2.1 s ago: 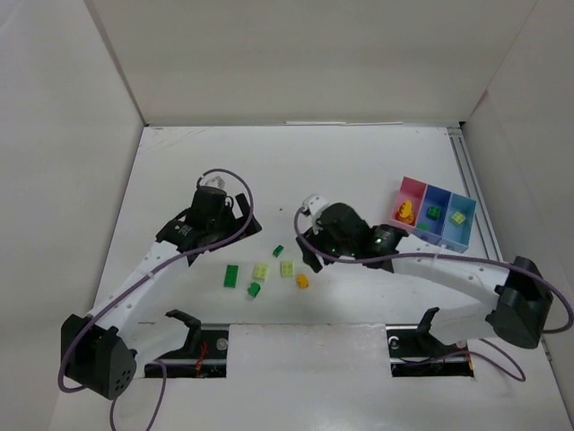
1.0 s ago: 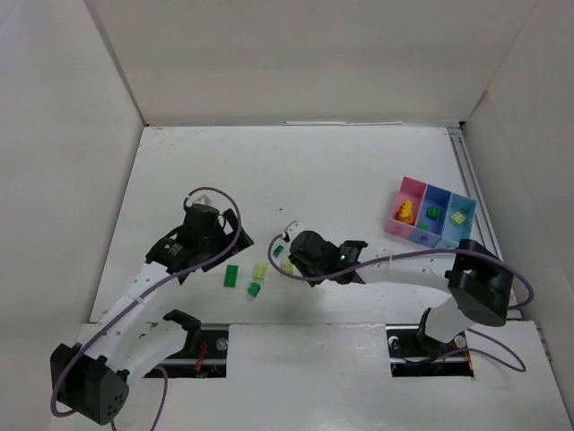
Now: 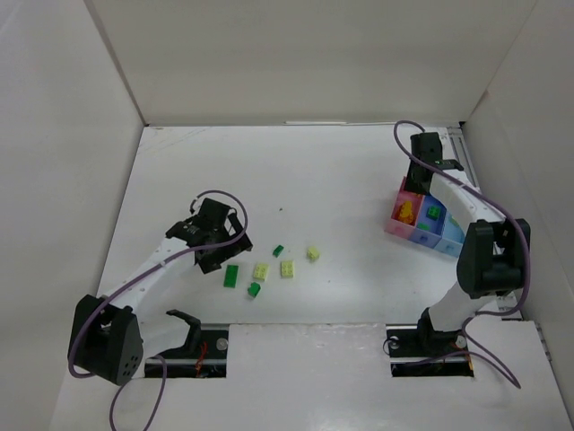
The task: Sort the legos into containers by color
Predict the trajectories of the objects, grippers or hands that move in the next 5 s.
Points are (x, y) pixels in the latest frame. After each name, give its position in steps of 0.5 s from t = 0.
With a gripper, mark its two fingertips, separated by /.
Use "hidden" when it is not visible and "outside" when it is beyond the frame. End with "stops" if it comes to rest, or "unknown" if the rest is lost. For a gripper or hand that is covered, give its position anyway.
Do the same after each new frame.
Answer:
long dark green lego brick: (231, 276) (231, 276) (231, 276) (244, 255) (260, 229) (279, 203) (313, 204) (318, 199) (328, 192) (354, 181) (392, 197)
robot's left gripper: (220, 265)/(249, 249) (219, 277)/(244, 260) (221, 281)/(238, 267) (229, 279)/(240, 272) (230, 269)/(239, 265) (269, 205)/(278, 207) (307, 205)/(314, 211) (310, 203)/(317, 209) (311, 203)/(318, 209) (304, 187)/(330, 209) (253, 181)/(282, 183)
robot's right gripper: (413, 189)/(420, 191) (405, 183)/(426, 186) (396, 188)/(417, 191) (396, 189)/(417, 192) (394, 190)/(415, 192) (362, 186)/(377, 181) (325, 195)/(334, 190) (316, 203)/(324, 202) (316, 201)/(317, 201) (361, 173)/(362, 174) (438, 192)/(440, 193)

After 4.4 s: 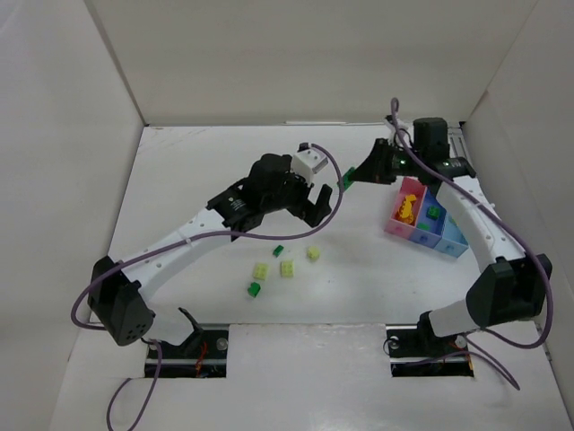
long dark green lego brick: (347, 179) (385, 194) (423, 210) (430, 215) (428, 219) (427, 222) hidden (427, 222) stops
small lime lego brick: (312, 253) (312, 253) (312, 253) (312, 253) (312, 253) (312, 253) hidden (447, 207) (455, 216) (457, 229) (455, 233)
robot's left gripper: (305, 188)/(331, 210) (254, 177)/(283, 181) (256, 195)/(284, 195) (252, 221)/(279, 217) (243, 252)/(271, 243) (233, 274)/(260, 259) (232, 274)/(259, 259) (243, 243)/(271, 231) (256, 217)/(285, 210) (253, 213)/(282, 205) (236, 224)/(266, 213)
robot's right gripper: (349, 177)/(351, 177) (435, 189)/(437, 190) (435, 204)/(440, 207) (425, 191)/(445, 199) (327, 221)/(346, 210) (303, 254)/(319, 240) (309, 254)/(315, 250) (395, 196)/(403, 198) (459, 215)/(467, 219) (461, 221)/(474, 229) (370, 192)/(397, 190)

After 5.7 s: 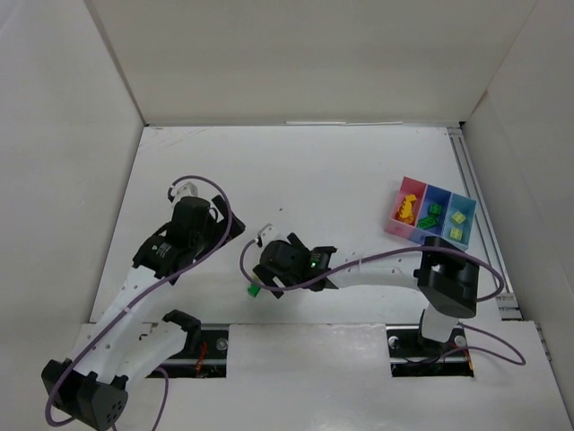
robot's left gripper: (215, 243)/(243, 225) (210, 248)/(237, 230) (210, 249)/(238, 231) (220, 243)/(249, 228) (226, 225)/(255, 210) (228, 223)/(255, 208) (215, 225)/(244, 208) (196, 244)/(221, 221) (192, 249)/(218, 228) (195, 248)/(221, 228) (198, 247)/(224, 227)
robot's right gripper: (274, 282)/(296, 261) (275, 280)/(294, 268) (285, 274)/(295, 269) (378, 207)/(389, 210) (458, 211)/(468, 218) (453, 213)/(472, 225) (386, 182)/(416, 185) (253, 268)/(282, 258) (241, 270)/(267, 272) (250, 272)/(271, 274) (264, 268)/(275, 269)

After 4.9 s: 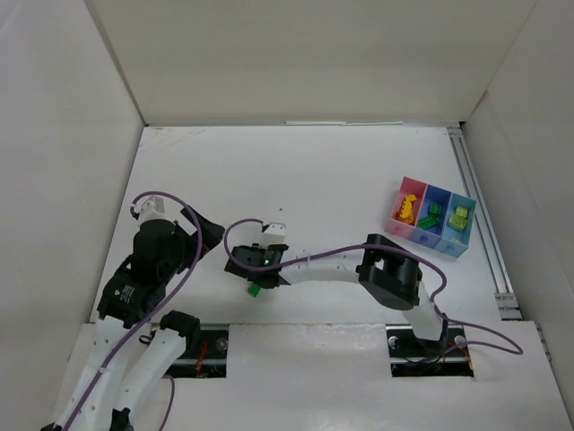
robot's left gripper: (196, 248)/(223, 228) (216, 233)/(244, 217) (230, 212)/(257, 198) (234, 207)/(261, 194) (227, 215)/(254, 201) (219, 265)/(245, 246) (217, 275)/(241, 253) (216, 274)/(240, 252) (217, 268)/(242, 247) (227, 252)/(253, 234) (226, 251)/(253, 235)
robot's right gripper: (259, 270)/(270, 271) (374, 198)/(383, 205) (454, 205)/(463, 212) (456, 207)/(472, 217) (428, 180)/(454, 189) (282, 237)/(302, 222) (274, 246)/(288, 236) (280, 243)/(284, 240) (301, 218)/(305, 217) (425, 191)/(429, 193) (430, 209)/(448, 217)

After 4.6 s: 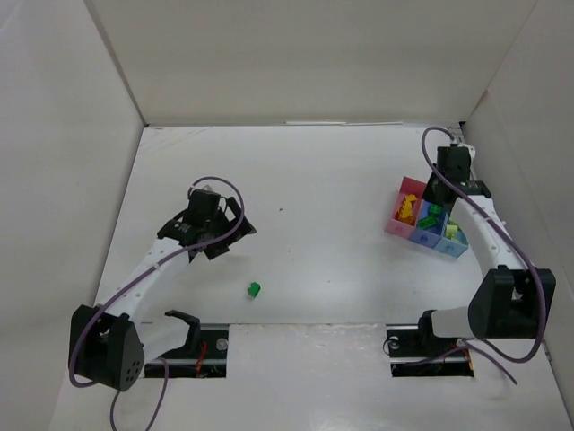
square dark green lego brick: (254, 290) (254, 290) (254, 290) (254, 290) hidden hidden (317, 198) (322, 196) (323, 196) (322, 197) (320, 201)
robot's left gripper: (228, 248)/(254, 230) (225, 258)/(252, 242) (232, 284)/(260, 269) (239, 299)/(264, 291) (249, 294)/(259, 292) (278, 260)/(287, 259) (317, 204)/(322, 206) (328, 201)/(330, 204) (326, 201)/(328, 204) (326, 203)/(328, 205) (326, 206)/(327, 210)
robot's right gripper: (430, 195)/(435, 197) (429, 209)/(449, 218) (429, 203)/(451, 212) (425, 204)/(448, 213) (424, 205)/(446, 214) (389, 197)/(408, 199) (348, 213)/(357, 193) (331, 206)/(341, 185) (321, 211)/(329, 188) (327, 206)/(334, 187) (318, 213)/(322, 196)

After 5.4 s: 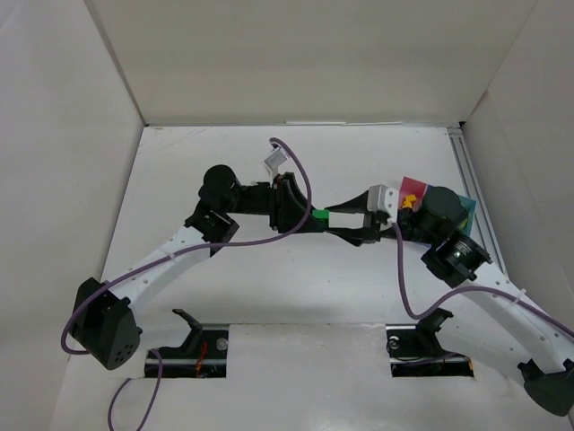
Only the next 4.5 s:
square dark green lego brick: (320, 216) (319, 223) (318, 224) (320, 222) (321, 220) (326, 198) (408, 170) hidden (431, 219) (431, 219)
robot's left gripper: (326, 221)/(325, 226) (324, 228)/(322, 235) (324, 228)/(322, 235) (326, 226)/(324, 233) (326, 224)/(325, 230) (327, 220)/(323, 240) (269, 184)/(299, 178) (223, 188)/(255, 174) (221, 188)/(252, 174) (211, 191)/(242, 175)
robot's right gripper: (321, 227)/(323, 209) (326, 231)/(327, 213) (322, 233)/(322, 218) (320, 237)/(320, 217) (320, 229)/(321, 217) (324, 207)/(327, 197) (399, 171)/(408, 170) (434, 205)/(442, 208) (426, 208)/(449, 216) (432, 179)/(465, 188)

